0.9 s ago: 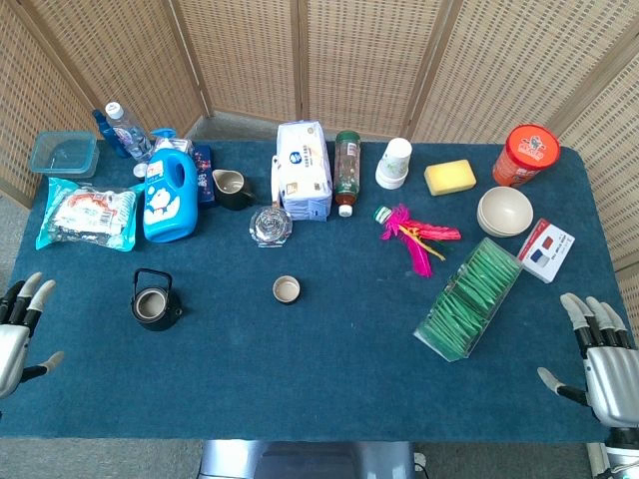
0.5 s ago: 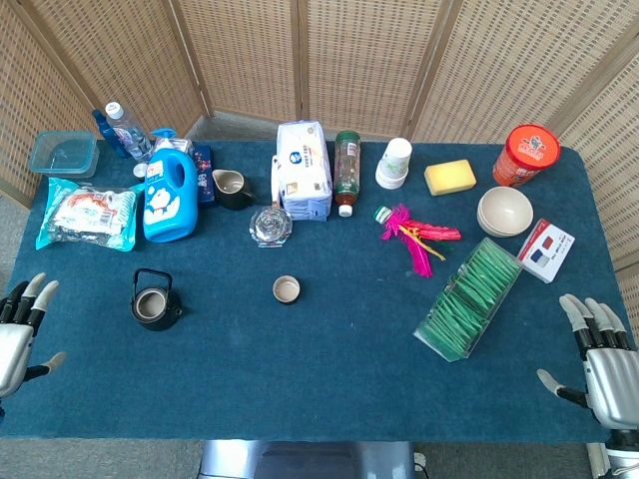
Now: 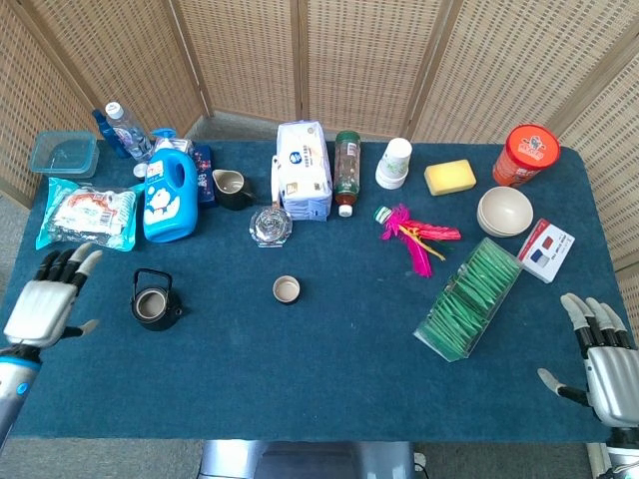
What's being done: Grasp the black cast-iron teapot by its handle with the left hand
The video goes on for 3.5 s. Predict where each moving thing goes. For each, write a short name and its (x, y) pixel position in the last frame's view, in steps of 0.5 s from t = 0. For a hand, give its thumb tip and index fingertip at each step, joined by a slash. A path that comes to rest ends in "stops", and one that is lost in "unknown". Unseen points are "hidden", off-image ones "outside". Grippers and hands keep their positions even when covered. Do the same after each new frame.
black cast-iron teapot: (156, 303) (156, 303) (156, 303) (156, 303) (156, 306) (157, 309) (168, 305) (176, 300)
left robot hand: (97, 322)/(101, 251) (137, 294)/(147, 231) (152, 293)/(175, 227) (167, 293)/(190, 230) (167, 292)/(182, 241) (165, 291)/(176, 251) (175, 296)/(179, 257) (183, 295)/(182, 258)

